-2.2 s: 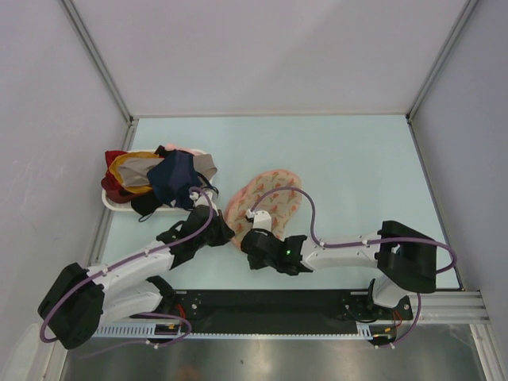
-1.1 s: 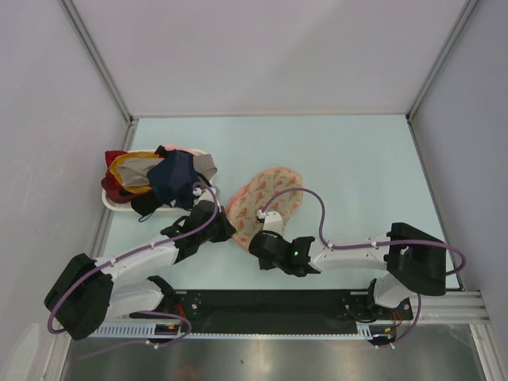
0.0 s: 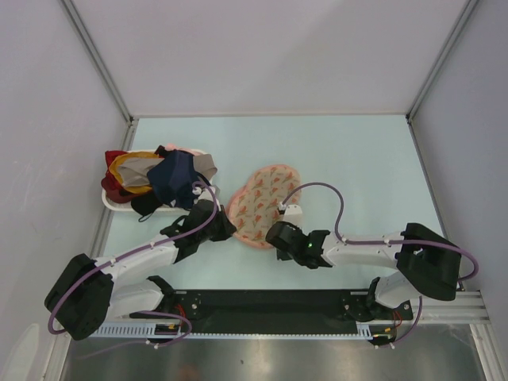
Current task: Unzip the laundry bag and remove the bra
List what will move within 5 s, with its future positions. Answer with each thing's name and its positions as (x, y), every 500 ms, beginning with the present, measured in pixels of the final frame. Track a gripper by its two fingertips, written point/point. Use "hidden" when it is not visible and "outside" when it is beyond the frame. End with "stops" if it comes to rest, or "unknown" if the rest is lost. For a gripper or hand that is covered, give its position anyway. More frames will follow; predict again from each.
robot's left gripper: (234, 228)/(234, 228) (235, 227)/(235, 227) (237, 226)/(237, 226) (244, 235)/(244, 235) (247, 245)/(251, 244) (218, 223)/(243, 222) (191, 208)/(217, 206) (184, 206)/(210, 205) stops
robot's right gripper: (281, 248)/(281, 248) (287, 239)/(287, 239) (290, 233)/(290, 233) (296, 230)/(296, 230) (301, 237)/(301, 237) (299, 229)/(319, 230) (255, 231)/(271, 225) (239, 241)/(251, 235) (244, 239)/(251, 235) (246, 234)/(246, 234) (266, 207)/(266, 207)

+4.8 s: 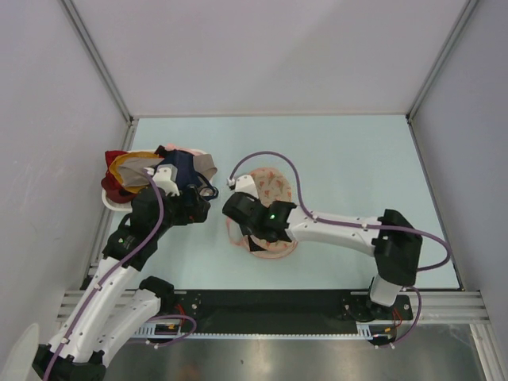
pink floral mesh laundry bag: (265, 213) (268, 212) (288, 208) (292, 210) stops
black bra: (268, 213) (268, 213) (268, 213) (268, 213) (268, 213) (268, 213) (271, 211) (275, 211) (265, 196) (206, 159) (170, 164)
robot's left gripper: (182, 205)/(208, 204) (182, 206)/(208, 204) (183, 206)/(209, 205) (201, 208)/(228, 210) (243, 201)/(270, 207) (252, 209)/(277, 215) (258, 209)/(280, 211) (271, 210)/(271, 210) (268, 190)/(268, 190) (201, 142)/(201, 142) (153, 146)/(153, 146)
robot's right gripper: (248, 220)/(248, 220) (298, 205)/(298, 205) (340, 208)/(341, 208) (342, 204)/(367, 212) (327, 208)/(351, 214) (321, 211)/(344, 215) (317, 212)/(340, 216) (316, 212)/(339, 216) stops

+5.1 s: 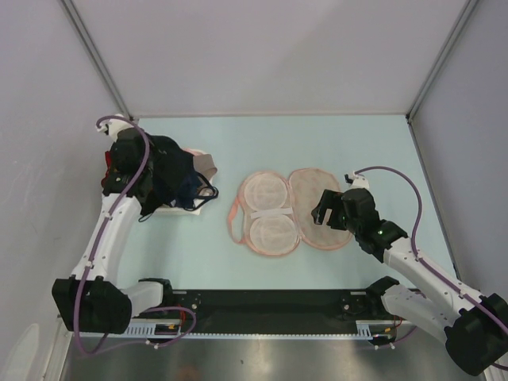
pink floral mesh laundry bag: (293, 211) (293, 211) (293, 211) (293, 211) (293, 211) (293, 211) (293, 211) (302, 207) (304, 205) (289, 207) (284, 209)
robot's left gripper: (153, 147)/(153, 147) (153, 152)/(154, 151) (139, 159)/(162, 141) (146, 157)/(173, 147) (156, 176)/(183, 171) (157, 178)/(184, 172) stops
robot's right gripper: (313, 212)/(336, 215) (313, 213)/(336, 216) (312, 213)/(335, 216) (333, 207)/(357, 215) (351, 216)/(365, 225) (349, 222)/(359, 227) (351, 225)/(351, 225) (361, 204)/(361, 204) (357, 194)/(357, 194) (312, 196)/(312, 196) (278, 221)/(278, 221)

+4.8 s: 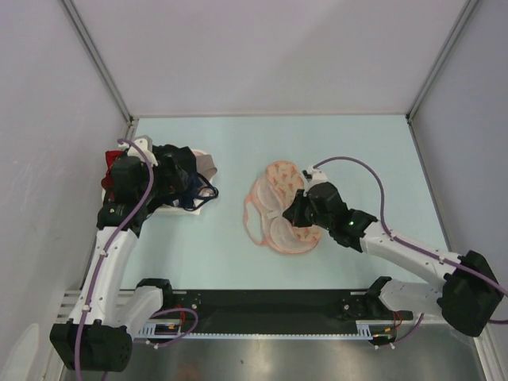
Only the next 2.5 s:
robot's left gripper: (160, 180)/(186, 174) (160, 180)/(187, 175) (161, 180)/(187, 175) (160, 180)/(187, 175) (155, 182)/(184, 178) (149, 183)/(178, 180)
robot's right gripper: (285, 213)/(285, 213) (270, 226)/(270, 226) (257, 238)/(274, 234) (268, 223)/(291, 216) (324, 193)/(350, 194) (339, 190)/(365, 192)

